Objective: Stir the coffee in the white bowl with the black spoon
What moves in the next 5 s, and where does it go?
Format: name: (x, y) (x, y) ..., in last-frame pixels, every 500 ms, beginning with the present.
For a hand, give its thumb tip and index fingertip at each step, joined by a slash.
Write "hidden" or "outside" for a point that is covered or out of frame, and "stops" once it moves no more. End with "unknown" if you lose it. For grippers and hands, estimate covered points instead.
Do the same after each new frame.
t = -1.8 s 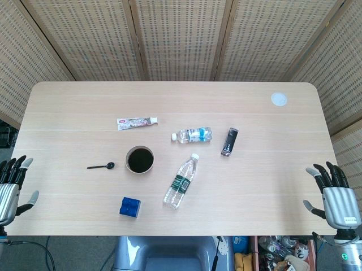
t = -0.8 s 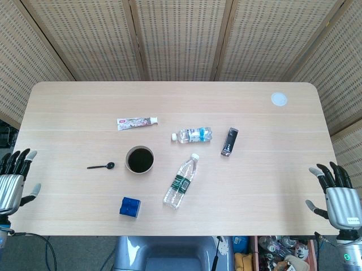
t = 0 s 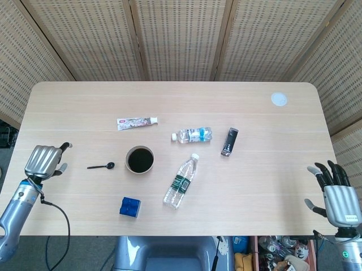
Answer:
black spoon: (101, 167) (101, 167) (101, 167) (101, 167) (101, 167) (101, 167) (101, 167) (99, 168) (95, 163) (102, 150) (119, 149)
left robot hand: (66, 164)/(71, 146) (79, 164)/(82, 155) (84, 166)/(87, 157) (88, 168)/(89, 162) (91, 169)/(92, 164) (93, 169)/(94, 165) (93, 168)/(94, 165) (91, 169)/(92, 166) (86, 163)/(88, 159) (94, 148)/(96, 144) (115, 146)/(118, 142)
right robot hand: (306, 200)/(308, 168) (305, 200)/(308, 168) (306, 201)/(309, 169) (307, 202)/(310, 169) (309, 203)/(312, 170) stops

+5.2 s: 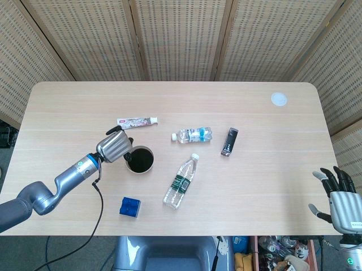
black spoon: (126, 152) (132, 159) hidden hidden hidden hidden hidden hidden hidden hidden hidden
left robot hand: (124, 149)/(127, 145) (132, 155)/(135, 151) (144, 159)/(147, 155) (148, 150)/(151, 146) (140, 153)/(143, 150) (147, 154)/(150, 150) (147, 151)/(149, 147) (145, 158)/(148, 154) (152, 155)/(155, 151) (145, 156)/(147, 152) (145, 158)/(148, 154)
right robot hand: (310, 205)/(314, 173) (313, 207)/(318, 174) (317, 208)/(323, 176) (320, 209)/(326, 177) (317, 208)/(323, 176) (319, 209)/(325, 177) (321, 209)/(327, 178) stops

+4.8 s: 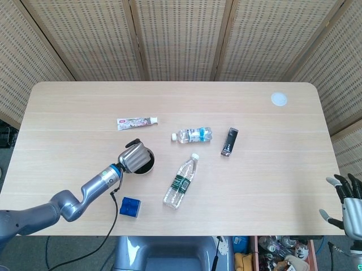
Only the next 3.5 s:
left robot hand: (143, 160)/(145, 156) (147, 156)/(149, 152) (138, 154)/(141, 150) (140, 156)/(143, 152) (139, 156)/(143, 152) (136, 156)/(142, 146) (114, 159)/(120, 137) (90, 165)/(90, 135)
right robot hand: (321, 211)/(328, 179) (321, 211)/(328, 179) (320, 211)/(327, 180) (321, 211)/(328, 180) (321, 211)/(328, 180) (320, 210)/(327, 179) (317, 207)/(322, 175) (312, 204)/(316, 172)

